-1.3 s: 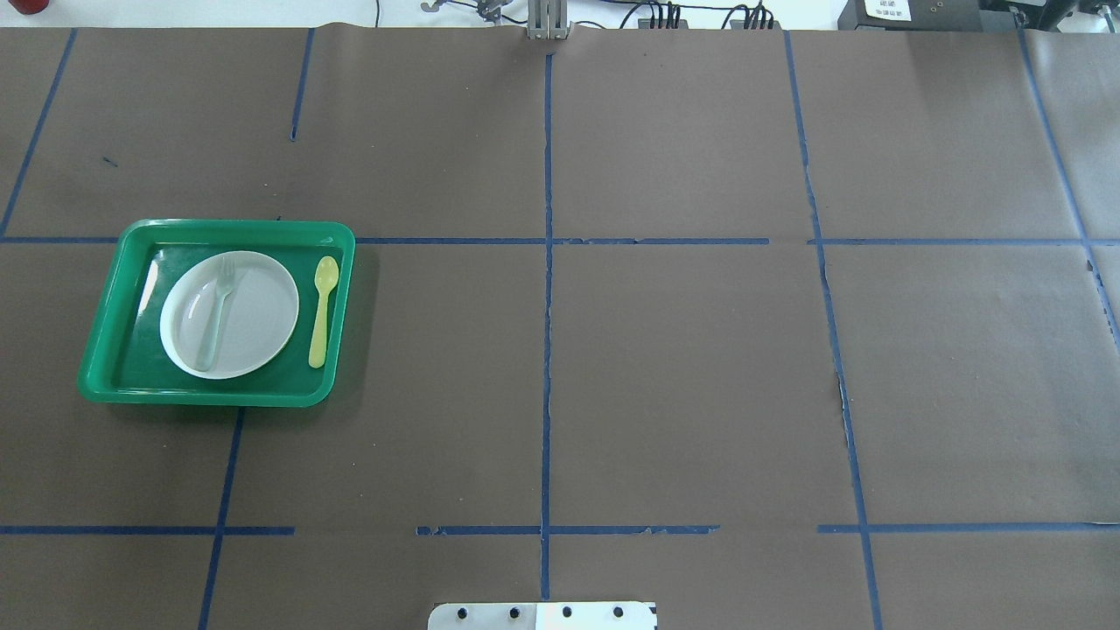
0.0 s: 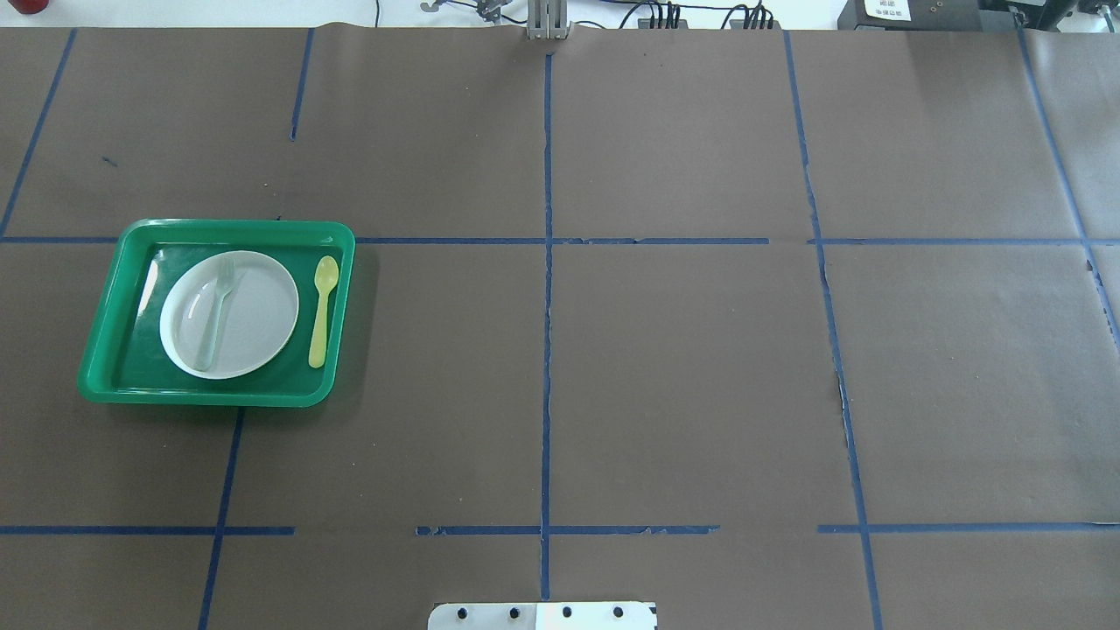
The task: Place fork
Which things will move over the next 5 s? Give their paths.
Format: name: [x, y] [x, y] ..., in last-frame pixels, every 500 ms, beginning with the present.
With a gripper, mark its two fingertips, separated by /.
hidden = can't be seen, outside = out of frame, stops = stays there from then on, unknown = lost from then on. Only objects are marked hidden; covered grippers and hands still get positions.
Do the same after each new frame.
pale translucent plastic fork: [215, 315] [215, 315] [215, 315] [215, 315] [215, 315] [214, 314] [190, 305] [129, 285] [123, 287] [142, 299] [148, 303]
robot's left gripper: outside outside/[31, 240] [118, 275]/[178, 283] [177, 294]/[230, 302] [194, 305]/[238, 313] [206, 312]/[226, 315] [208, 302]/[218, 304] [118, 269]/[129, 270] [107, 282]/[118, 282] [138, 300]/[148, 301] [129, 304]/[157, 306]

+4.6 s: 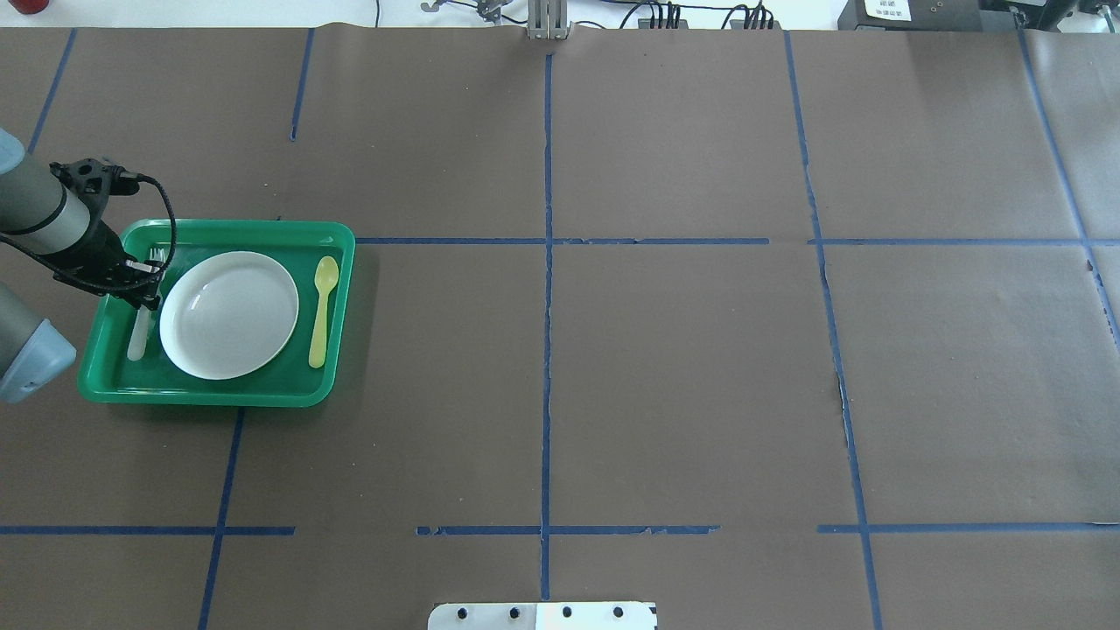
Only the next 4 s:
robot's left gripper: [140, 302]/[151, 303] [125, 300]/[154, 302] [48, 219]/[89, 222] outside outside outside outside outside outside

